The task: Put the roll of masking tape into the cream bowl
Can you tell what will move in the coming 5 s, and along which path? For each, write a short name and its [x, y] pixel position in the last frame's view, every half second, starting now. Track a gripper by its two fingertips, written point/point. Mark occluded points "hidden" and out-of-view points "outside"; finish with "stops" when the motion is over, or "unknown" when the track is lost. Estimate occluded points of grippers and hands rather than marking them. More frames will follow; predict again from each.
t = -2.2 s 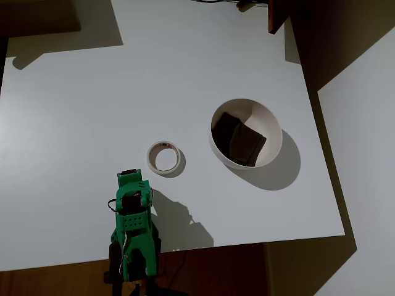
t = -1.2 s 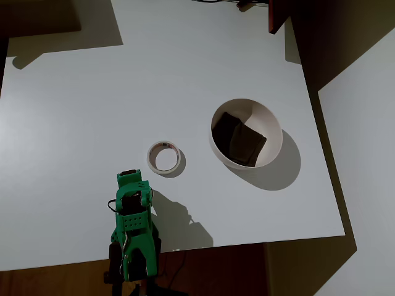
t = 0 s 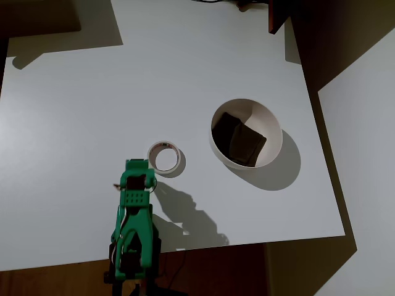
roll of masking tape: [164, 158] [164, 158] [164, 158] [164, 158] [164, 158] [164, 158] [164, 153] [165, 141] [166, 128] [181, 120] [223, 117]
gripper: [138, 170]/[138, 170] [164, 159]/[164, 159] [159, 165]/[160, 163] [154, 167]/[157, 159] [153, 170]/[157, 161] [150, 172]/[155, 163] [149, 171]/[152, 165] [150, 166]/[151, 164] [157, 145]/[159, 143] [171, 135]/[173, 133] [212, 128]/[214, 126]

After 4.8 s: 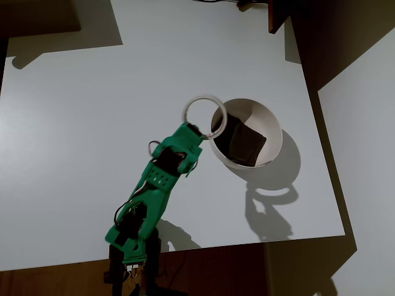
roll of masking tape: [205, 117] [251, 117] [257, 141] [253, 144] stops
gripper: [193, 131]/[195, 129] [239, 127]/[241, 126] [247, 150]/[249, 148] [245, 151]/[262, 139] [245, 131]/[245, 131] [190, 109]/[190, 109] [122, 128]/[122, 128] [129, 154]/[129, 154] [131, 161]/[131, 161] [133, 173]/[133, 173] [134, 176]/[134, 176]

